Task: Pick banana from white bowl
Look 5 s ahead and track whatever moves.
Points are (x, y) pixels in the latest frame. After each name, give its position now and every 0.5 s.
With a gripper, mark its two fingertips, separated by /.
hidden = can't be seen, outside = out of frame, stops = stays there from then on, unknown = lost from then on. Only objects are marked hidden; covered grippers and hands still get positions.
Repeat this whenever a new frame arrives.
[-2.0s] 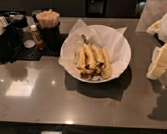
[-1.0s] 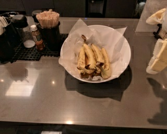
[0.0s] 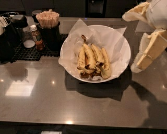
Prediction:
robot gripper: (123, 17)/(134, 71) (116, 24)/(126, 75) (112, 31)/(120, 78) (109, 39)/(115, 82) (108, 41)/(113, 83) (103, 45)/(107, 84) (97, 49)/(102, 85) (103, 52)/(102, 86) (106, 55)/(103, 88) (103, 61)/(102, 85) (102, 66)/(102, 82)

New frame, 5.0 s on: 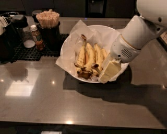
robot gripper: (102, 66)/(102, 82) (101, 68)/(99, 79) (100, 66)/(100, 73) (99, 63)/(100, 68) (99, 61)/(99, 70) (99, 59)/(99, 72) (102, 51)/(100, 78) (101, 53)/(100, 76) (98, 62)/(99, 69) (97, 63)/(98, 73) (97, 63)/(97, 75)

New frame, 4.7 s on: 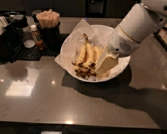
robot gripper: (97, 63)/(98, 74) (97, 63)/(97, 75) (97, 62)/(96, 77) (97, 62)/(96, 78) (98, 62)/(95, 79) (99, 63)/(96, 78) (99, 65)/(98, 77) (99, 66)/(97, 77) (97, 66)/(96, 76) (96, 66)/(95, 78) (96, 66)/(95, 78)

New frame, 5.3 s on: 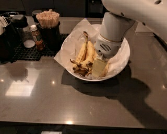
yellow banana: (103, 65) (104, 64) (105, 62) (105, 59) (106, 55) (108, 54) (108, 58) (107, 68) (106, 73) (106, 75) (106, 76)
paper-lined white bowl: (95, 53) (95, 53) (95, 53) (95, 53) (95, 53) (95, 53) (95, 53) (93, 55) (93, 56) (92, 57) (92, 57)
robot gripper: (97, 66)/(95, 78) (99, 67)/(98, 77) (102, 63)/(100, 73) (103, 58)/(103, 67) (106, 52)/(107, 58) (107, 48)/(110, 54) (106, 53)/(109, 59) (102, 66)/(105, 72) (101, 72)/(104, 77) (101, 73)/(104, 78) (100, 75)/(104, 80)

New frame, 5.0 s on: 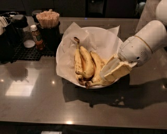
yellow banana: (106, 76) (107, 74) stops
robot gripper: (100, 75)/(104, 80) (97, 67)/(106, 89) (91, 53)/(101, 97) (80, 51)/(83, 100) (80, 52)/(83, 99) (81, 48)/(84, 105) (90, 50)/(93, 95) (98, 58)/(100, 87) (103, 58)/(104, 90) (102, 59)/(103, 95) (102, 64)/(103, 97)

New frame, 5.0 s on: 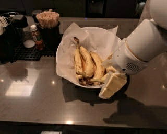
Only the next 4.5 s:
yellow banana: (108, 73) (108, 73) (108, 73) (108, 74) (108, 77) (110, 70) (112, 63) (117, 52) (125, 44) (131, 39)
paper-lined white bowl: (92, 57) (92, 57) (92, 57) (93, 58) (96, 59) stops
robot gripper: (102, 64)/(103, 97) (102, 66)/(102, 97) (103, 68)/(102, 95) (103, 70)/(103, 90) (103, 74)/(104, 91) (105, 67)/(106, 79) (107, 60)/(108, 68) (113, 48)/(113, 57) (122, 39)/(123, 50) (129, 35)/(130, 47)

